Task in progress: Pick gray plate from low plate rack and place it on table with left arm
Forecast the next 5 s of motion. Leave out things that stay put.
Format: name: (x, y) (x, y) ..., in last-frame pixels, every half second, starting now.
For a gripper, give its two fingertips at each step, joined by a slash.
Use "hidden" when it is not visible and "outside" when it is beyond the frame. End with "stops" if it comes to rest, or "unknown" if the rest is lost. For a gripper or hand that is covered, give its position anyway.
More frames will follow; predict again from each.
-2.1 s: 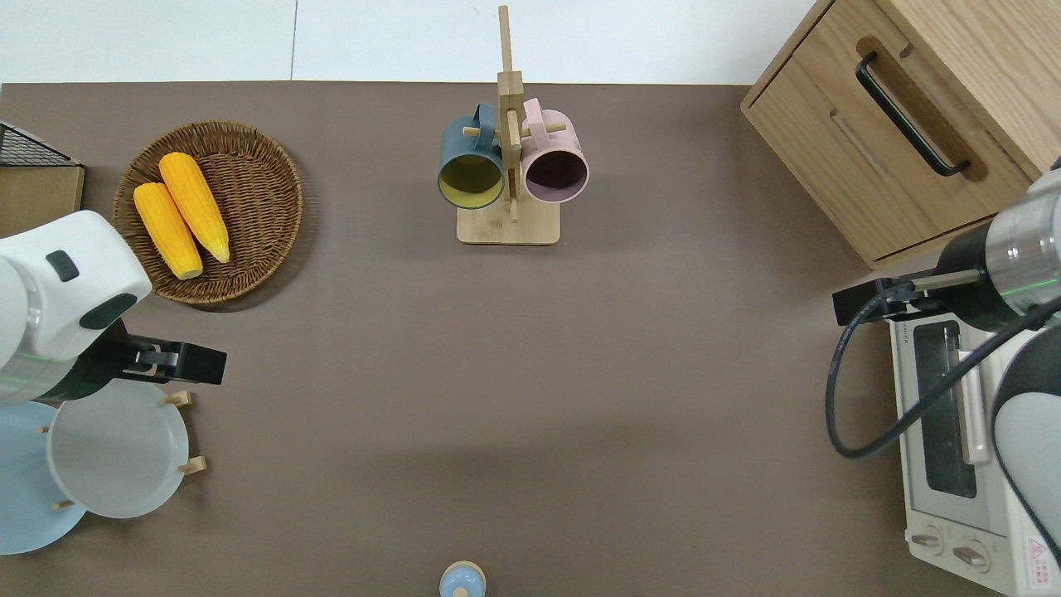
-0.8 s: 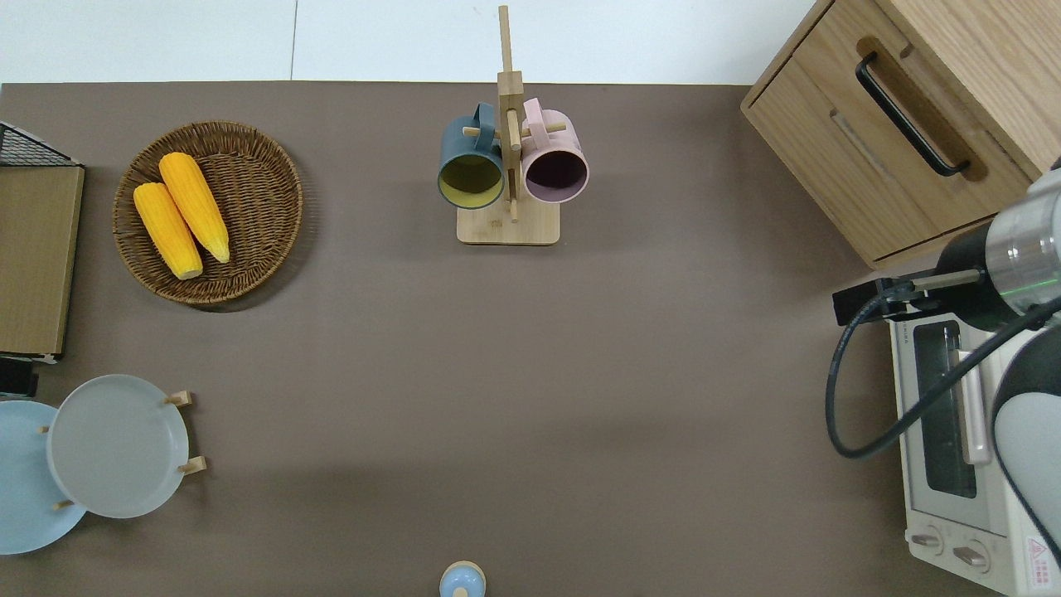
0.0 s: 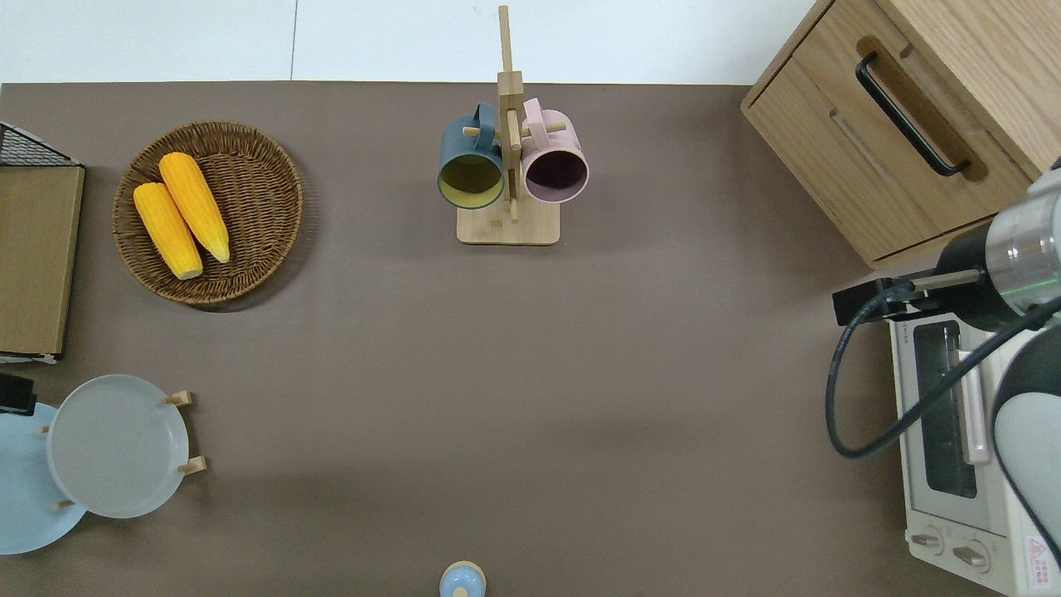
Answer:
gray plate: (118, 446) (118, 446) (118, 446) (118, 446) (119, 446) (117, 447) (110, 452) (87, 462) (104, 467) (198, 459) (249, 456)
left gripper: (33, 398)/(32, 395) (77, 410)/(70, 406) (104, 419)/(91, 415) (126, 427)/(104, 424) (109, 428)/(102, 427) (110, 429)/(105, 429) (105, 432)/(100, 432) (81, 437)/(76, 438) (98, 435)/(95, 437) (173, 437)/(177, 441) (222, 438)/(230, 442)

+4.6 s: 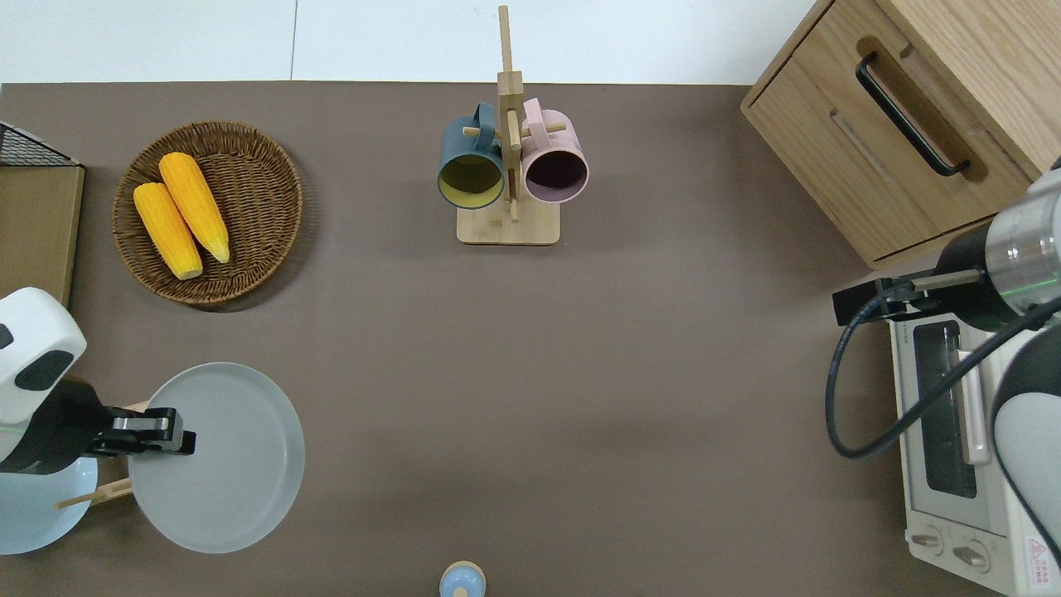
gray plate: (215, 458) (257, 456) (282, 460) (301, 463) (304, 461) (299, 455) (302, 448) (305, 440) stops
left gripper: (187, 438)/(194, 443) (231, 438)/(239, 441) (259, 444)/(264, 446) (280, 448)/(284, 449) (291, 449)/(286, 449) (287, 444)/(270, 443) (256, 424)/(244, 423) (226, 404)/(217, 403) (184, 386)/(177, 387) (137, 371)/(132, 373) (89, 357)/(85, 359)

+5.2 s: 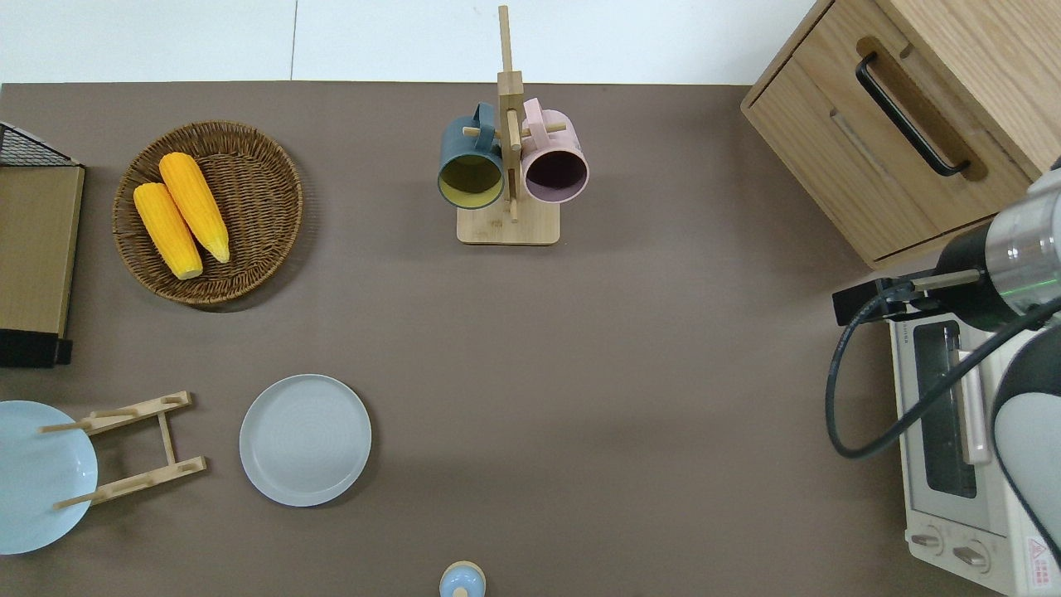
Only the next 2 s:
left gripper: (70, 352)/(66, 353) (82, 335)/(83, 338) (94, 319)/(101, 322) stops

